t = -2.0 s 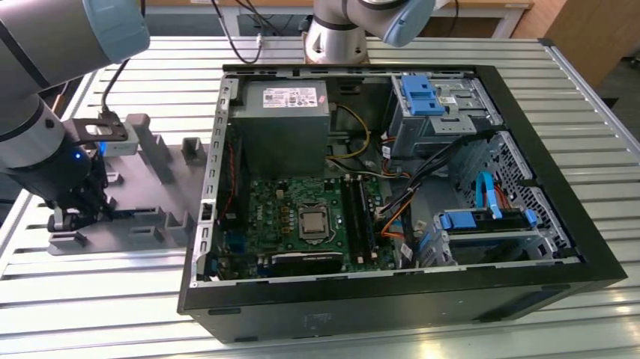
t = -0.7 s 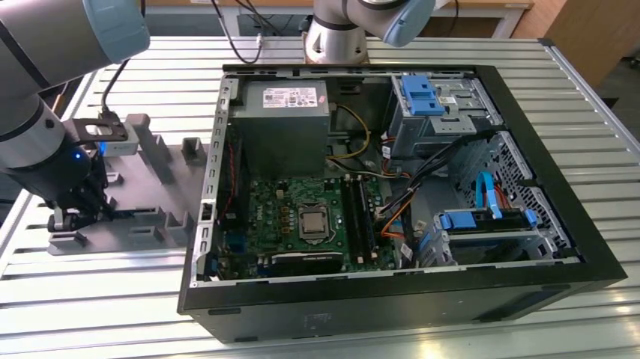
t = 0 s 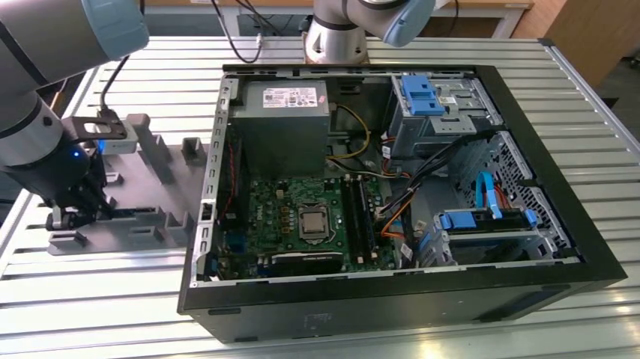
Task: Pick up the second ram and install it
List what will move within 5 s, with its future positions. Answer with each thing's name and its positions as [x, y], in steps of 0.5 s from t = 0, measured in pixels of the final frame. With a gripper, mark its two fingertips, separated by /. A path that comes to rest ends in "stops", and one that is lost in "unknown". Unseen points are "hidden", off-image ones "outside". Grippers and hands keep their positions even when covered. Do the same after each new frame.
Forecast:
blue RAM stick: [110, 213] [106, 210] [102, 205] [98, 200] [93, 195] [88, 189] [82, 182] [82, 182] [81, 182] [81, 182] [78, 178]
gripper: [108, 215]/[107, 217] [105, 211]/[104, 214] [100, 207]/[100, 210] [96, 202]/[95, 205] [91, 197]/[90, 200] [85, 191]/[84, 194] [79, 185]/[78, 188] stops

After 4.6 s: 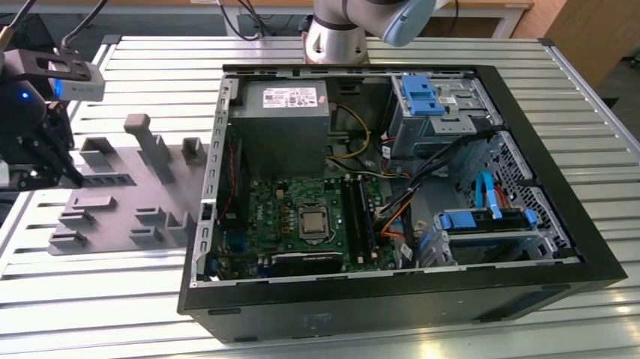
blue RAM stick: [81, 182] [77, 177] [74, 172] [70, 167] [67, 163] [65, 162] [64, 161] [63, 159] [61, 158] [58, 156] [56, 153]
gripper: [78, 184]/[77, 187] [75, 182]/[74, 184] [71, 178]/[70, 180] [67, 173]/[66, 175] [61, 167]/[60, 169] [59, 165]/[58, 168] [59, 165]/[58, 168] [58, 164]/[57, 167] [56, 162]/[55, 165] [54, 159]/[52, 162] [51, 156]/[50, 159]

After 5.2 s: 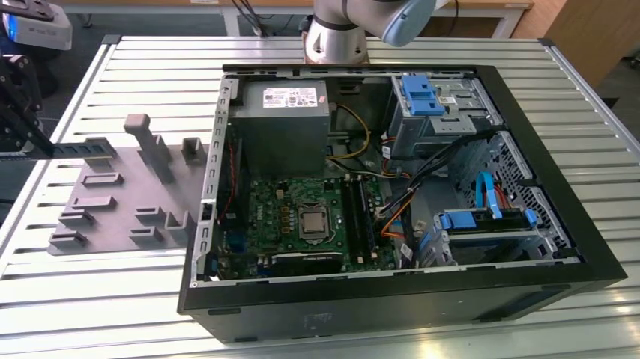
blue RAM stick: [55, 152] [52, 148] [49, 145] [45, 142] [42, 139] [38, 136] [33, 132] [28, 127] [24, 122] [19, 118] [18, 117]
gripper: [49, 155]/[48, 158] [46, 152]/[45, 155] [44, 149]/[42, 152] [42, 147]/[40, 150] [39, 144]/[37, 147] [36, 141]/[35, 144] [32, 137]/[30, 140] [26, 131]/[25, 134] [22, 127]/[20, 130] [18, 123]/[17, 126] [18, 123]/[16, 126]

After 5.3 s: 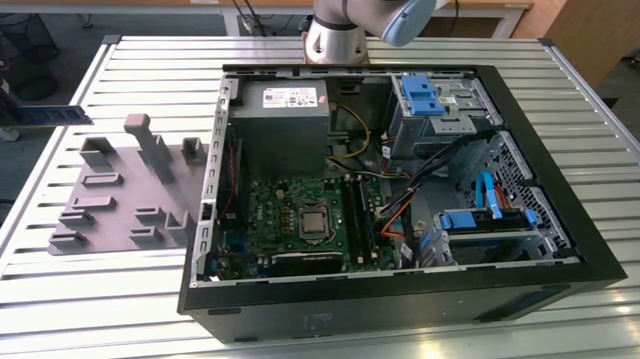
blue RAM stick: [19, 117] [21, 117] [24, 117] [25, 117] [26, 117] [28, 117] [30, 117] [32, 116] [35, 116] stops
gripper: [19, 123]/[18, 126] [21, 123]/[20, 126] [23, 123]/[21, 126] [24, 123]/[23, 126] [26, 123]/[25, 126] [28, 123]/[26, 126] [30, 123]/[29, 126] [33, 123]/[31, 126] [35, 123]/[33, 126] stops

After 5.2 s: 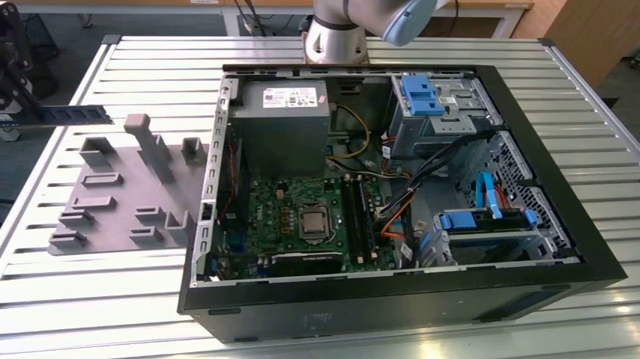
blue RAM stick: [40, 116] [43, 116] [45, 116] [48, 116] [53, 116] [59, 116] [65, 116] [70, 116] [76, 116] [82, 115] [87, 115]
gripper: [41, 123]/[39, 125] [43, 122]/[42, 125] [45, 122]/[44, 125] [48, 122]/[47, 125] [54, 122]/[52, 125] [60, 122]/[59, 125] [66, 122]/[64, 125] [71, 122]/[70, 125] [77, 122]/[76, 125] [82, 122]/[81, 125] [86, 122]/[85, 125]

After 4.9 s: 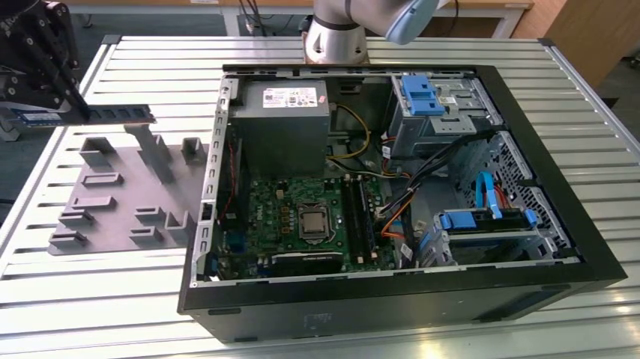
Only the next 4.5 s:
blue RAM stick: [86, 115] [91, 115] [95, 115] [100, 115] [105, 115] [109, 114] [113, 114] [117, 114] [121, 114] [126, 114]
gripper: [85, 122]/[84, 125] [90, 122]/[89, 125] [95, 121]/[94, 124] [100, 121]/[99, 124] [105, 121]/[104, 124] [110, 121]/[109, 124] [113, 121]/[112, 124] [117, 121]/[116, 124] [121, 121]/[120, 124] [124, 121]/[123, 124]

